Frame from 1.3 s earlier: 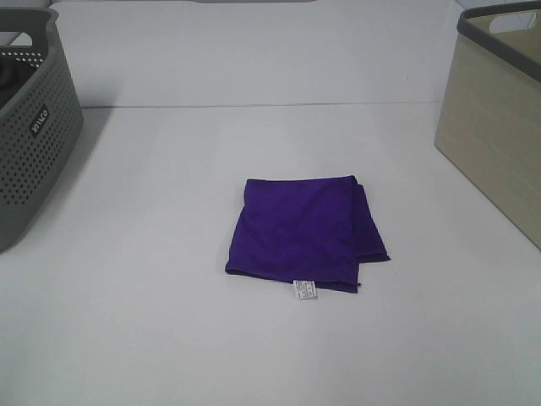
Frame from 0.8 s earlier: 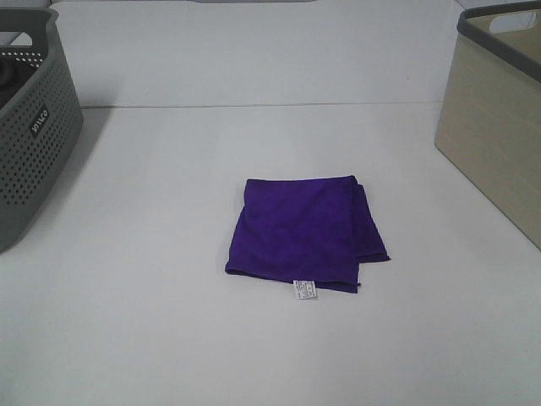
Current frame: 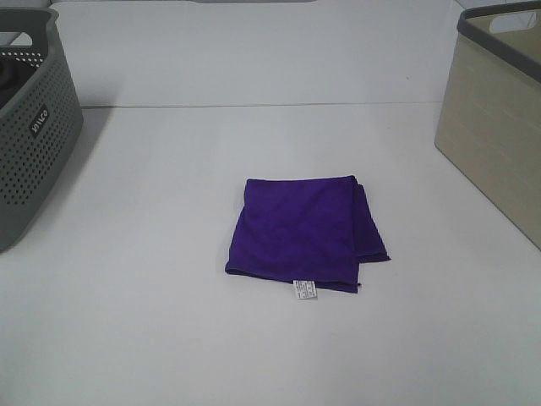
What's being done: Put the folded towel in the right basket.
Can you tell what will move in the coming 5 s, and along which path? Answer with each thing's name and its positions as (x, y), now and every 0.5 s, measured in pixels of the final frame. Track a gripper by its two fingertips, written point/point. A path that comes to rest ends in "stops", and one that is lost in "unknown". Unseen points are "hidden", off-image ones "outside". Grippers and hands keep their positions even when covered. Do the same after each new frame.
purple folded towel: (303, 231) (303, 231) (303, 231) (303, 231) (303, 231) (303, 231) (303, 231) (303, 231) (303, 231) (301, 231) (270, 239)
black robot gripper: outside outside outside outside outside outside outside (391, 183)/(463, 203) (353, 201)/(410, 222) (346, 198)/(399, 219) (284, 216)/(319, 217)

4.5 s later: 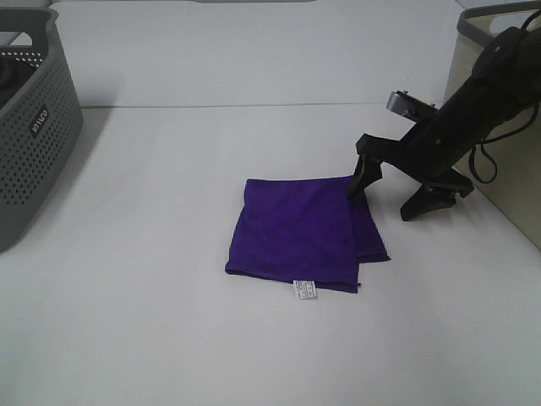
purple folded towel: (303, 231) (272, 238) (302, 186) (383, 104) (512, 7) hidden hidden hidden hidden hidden hidden
black robot gripper: (350, 197)/(404, 219) (288, 215)/(324, 217) (303, 156)/(323, 155) (316, 114)/(326, 112) outside outside outside outside outside outside outside

